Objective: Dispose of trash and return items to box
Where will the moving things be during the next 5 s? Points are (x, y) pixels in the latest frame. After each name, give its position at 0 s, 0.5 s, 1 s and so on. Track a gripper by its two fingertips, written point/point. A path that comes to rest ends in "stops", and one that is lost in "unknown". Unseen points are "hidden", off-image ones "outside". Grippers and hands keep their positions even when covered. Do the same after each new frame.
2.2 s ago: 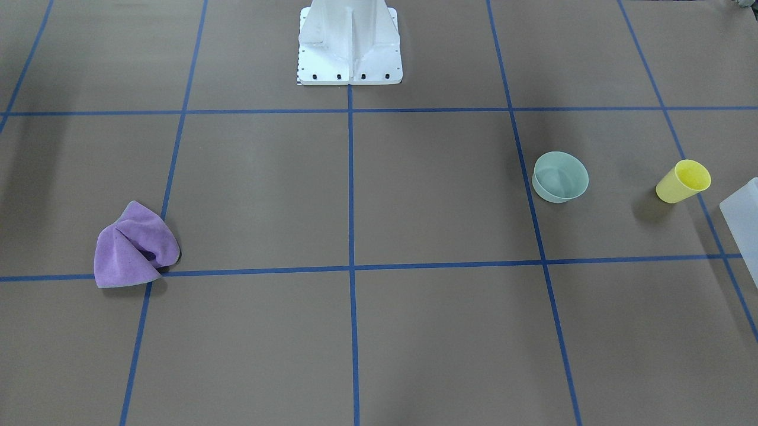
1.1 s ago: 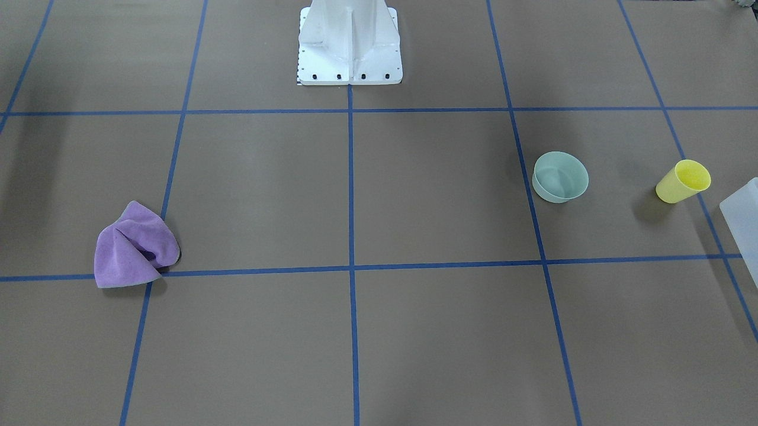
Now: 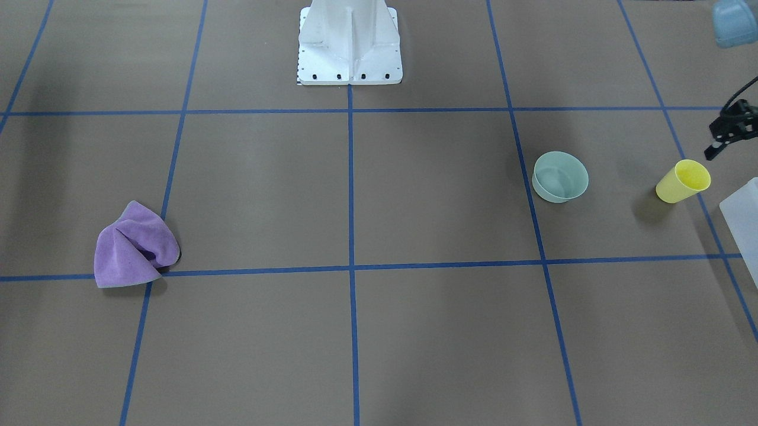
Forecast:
robot's left gripper: outside/(714, 157) (722, 181)/(678, 172) (713, 187)/(672, 178) (701, 187)/(661, 176) (686, 185)/(654, 175) (669, 180)/(668, 180) (707, 175)/(706, 174) outside outside outside outside

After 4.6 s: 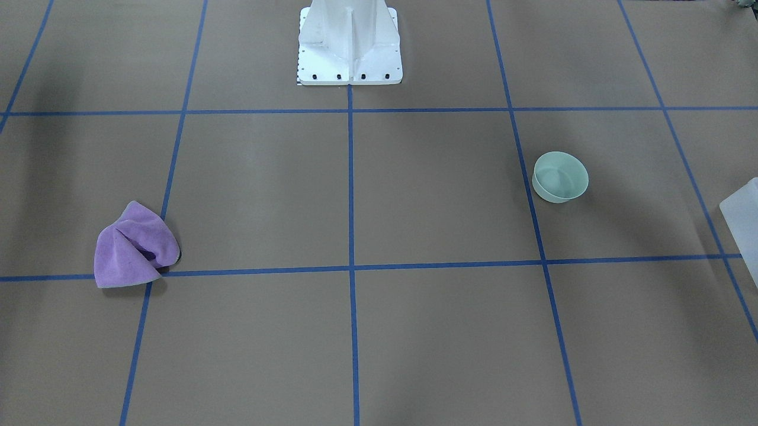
robot's left gripper: outside outside outside outside outside outside (699, 179)/(657, 168) (612, 175)/(572, 164) (599, 196)/(564, 186) (578, 199)/(560, 192) (586, 187)/(585, 187)

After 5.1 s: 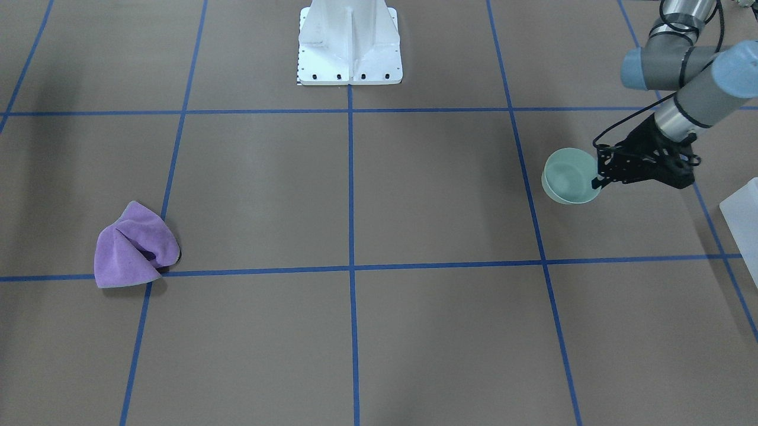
robot's left gripper: (594, 187)/(593, 187) (700, 193)/(699, 193) outside outside outside outside outside outside outside outside outside
robot's right gripper: outside outside outside outside outside outside outside (45, 184)/outside (137, 214)/(89, 214) (136, 230)/(103, 229) (117, 228)/(114, 228)

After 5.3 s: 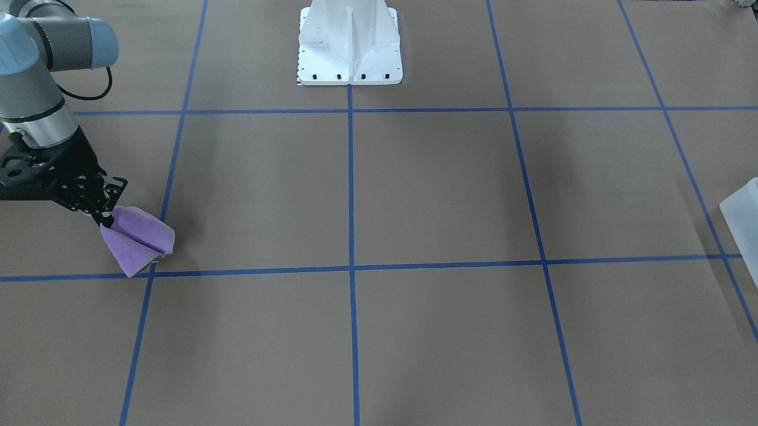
purple cloth: (136, 239) (99, 223) hidden hidden hidden hidden hidden hidden hidden hidden hidden
robot's right gripper: (106, 217)/(104, 217) (56, 193)/(54, 193) outside outside outside outside outside outside outside outside outside

